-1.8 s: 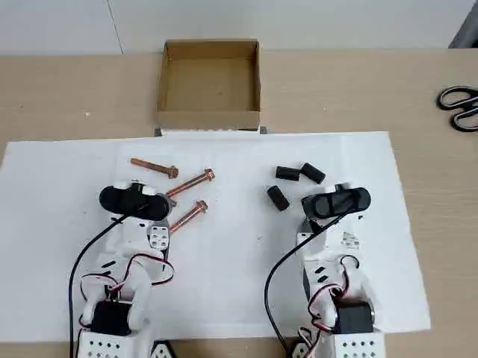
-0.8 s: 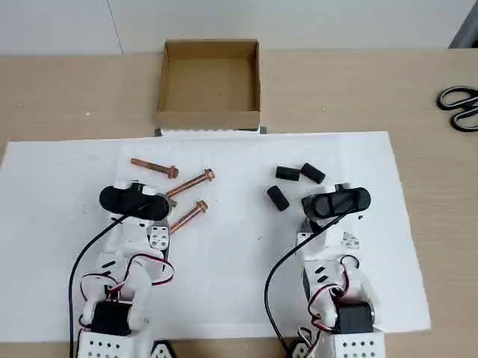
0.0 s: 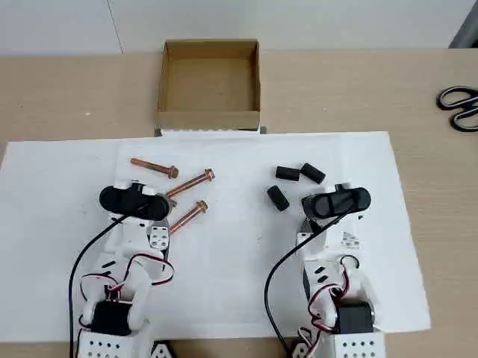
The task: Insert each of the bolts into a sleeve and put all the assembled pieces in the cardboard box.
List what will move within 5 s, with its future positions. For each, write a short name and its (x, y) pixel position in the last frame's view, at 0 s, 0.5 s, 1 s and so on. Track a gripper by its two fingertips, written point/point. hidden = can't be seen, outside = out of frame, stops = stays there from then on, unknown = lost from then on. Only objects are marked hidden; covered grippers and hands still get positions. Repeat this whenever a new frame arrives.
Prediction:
left gripper: (152, 203)/(159, 204) (152, 203)/(159, 204) (155, 203)/(162, 205) (160, 205)/(167, 207) (161, 206)/(169, 208) (143, 203)/(152, 205) (152, 219)/(161, 223) (157, 219)/(169, 231) stops
right gripper: (313, 206)/(322, 204) (312, 206)/(320, 204) (311, 206)/(320, 204) (314, 203)/(323, 201) (320, 190)/(331, 188) (314, 181)/(327, 175) (309, 190)/(329, 173) (307, 188)/(324, 169) (309, 185)/(324, 168) (309, 183)/(322, 167) (308, 181)/(319, 167)

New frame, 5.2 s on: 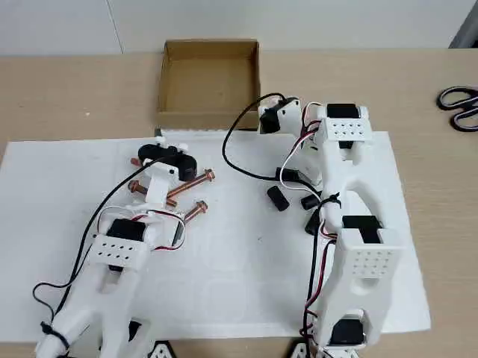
copper bolt 1: (190, 183) (190, 183) (190, 183) (190, 183) (190, 183) (190, 183) (190, 183) (190, 183) hidden hidden (180, 125)
black sleeve 2: (288, 174) (278, 183) stops
left gripper: (158, 219)/(173, 233) (158, 219)/(173, 233) (158, 219)/(172, 233) (154, 211)/(169, 226) (158, 189)/(173, 207) (174, 178)/(188, 196) (182, 169)/(196, 187) (187, 173)/(198, 188) (190, 172)/(198, 181) (182, 146)/(194, 152) (174, 119)/(189, 122)
right gripper: (308, 181)/(317, 167) (296, 184)/(307, 175) (298, 171)/(310, 162) (309, 191)/(322, 182) (342, 222)/(355, 215) (361, 232)/(375, 226) (361, 232)/(375, 226) (360, 232)/(374, 226) (357, 233)/(371, 227) (348, 229)/(364, 223) (339, 224)/(356, 219)

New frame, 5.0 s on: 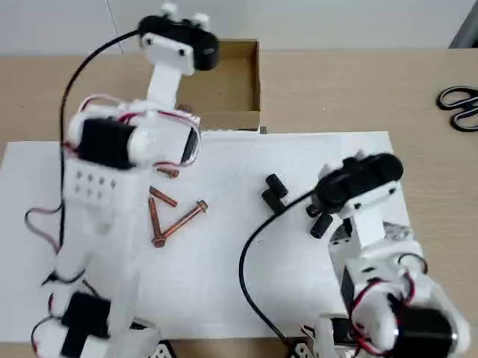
copper bolt 1: (180, 125) (164, 138) (158, 174) (171, 190) (196, 199) (211, 208) (222, 219) (228, 225) (233, 230) (236, 231) (268, 212)
black sleeve 1: hidden hidden (265, 214) (241, 224) (231, 227) (230, 227) (233, 228) (234, 230) (235, 232) (236, 232) (269, 214)
left gripper: (174, 119)/(189, 122) (157, 131)/(174, 131) (146, 169)/(164, 163) (158, 185)/(174, 177) (180, 191)/(198, 185) (194, 200)/(212, 194) (203, 210)/(224, 209) (201, 210)/(228, 220) (198, 211)/(233, 231) (182, 200)/(222, 216) (141, 200)/(159, 205)
right gripper: (339, 224)/(356, 219) (302, 222)/(318, 215) (260, 222)/(274, 212) (235, 231)/(249, 220) (226, 235)/(240, 222) (225, 236)/(238, 223) (227, 237)/(240, 224) (227, 237)/(241, 225) (228, 238)/(241, 225) (228, 238)/(242, 225) (260, 221)/(275, 210)

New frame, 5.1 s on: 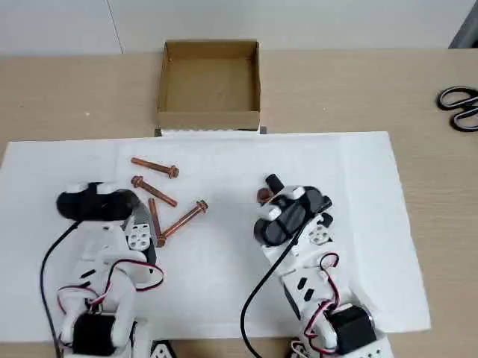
copper bolt 1: (276, 207) (294, 204) (295, 190) (279, 128) (253, 65) (243, 71) (239, 81) hidden hidden hidden hidden
black sleeve 1: (277, 210) hidden hidden (279, 131) (254, 68) (246, 66) hidden hidden hidden hidden hidden
right gripper: (268, 217)/(283, 207) (285, 211)/(300, 204) (284, 196)/(300, 189) (270, 135)/(286, 129) (246, 73)/(261, 68) (236, 73)/(253, 68) (233, 79)/(254, 74) (237, 93)/(259, 87) (240, 137)/(261, 127) (244, 176)/(265, 163) (253, 197)/(273, 181)

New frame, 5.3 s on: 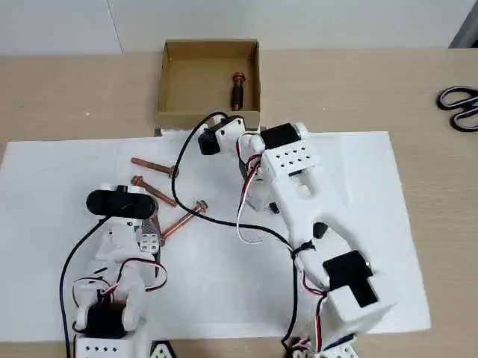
copper bolt 2: (185, 219) (185, 219) (185, 219) (185, 219) (185, 219) (185, 219) (185, 219) (185, 219) (185, 219) (187, 218) (187, 208)
left gripper: (140, 203)/(149, 204) (140, 203)/(149, 204) (140, 203)/(149, 204) (140, 203)/(149, 204) (139, 200)/(151, 201) (139, 192)/(156, 196) (161, 197)/(176, 210) (181, 204)/(193, 219) (183, 206)/(196, 222) (188, 211)/(197, 222) (187, 202)/(195, 212)
right gripper: (258, 210)/(279, 192) (261, 209)/(279, 193) (263, 208)/(278, 195) (264, 207)/(277, 195) (280, 204)/(293, 194) (308, 223)/(322, 213) (335, 238)/(349, 229) (358, 242)/(372, 233) stops

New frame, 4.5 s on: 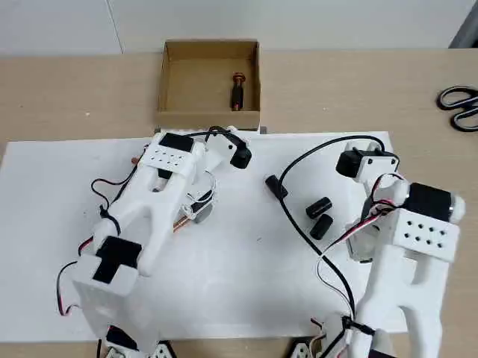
copper bolt 2: (187, 218) (187, 208) (176, 200) (153, 188) (147, 193) (170, 206) (186, 205) (196, 213) (202, 220) (202, 220) (199, 219)
black sleeve 3: hidden hidden hidden (304, 219) hidden (229, 225) (223, 230) (220, 235) (220, 236) (220, 236) (213, 242)
left gripper: (188, 211)/(197, 222) (187, 202)/(195, 212) (175, 191)/(186, 200) (149, 176)/(164, 181) (135, 181)/(152, 178) (153, 196)/(171, 190) (169, 197)/(187, 189) (179, 203)/(197, 196) (186, 209)/(204, 202) (186, 209)/(205, 201) (180, 206)/(199, 198)
right gripper: (358, 242)/(372, 233) (358, 242)/(372, 233) (347, 241)/(363, 234) (312, 230)/(329, 224) (271, 227)/(286, 218) (233, 230)/(249, 219) (215, 237)/(230, 225) (212, 242)/(228, 230) (212, 242)/(228, 230) (212, 242)/(228, 230) (204, 249)/(220, 236)

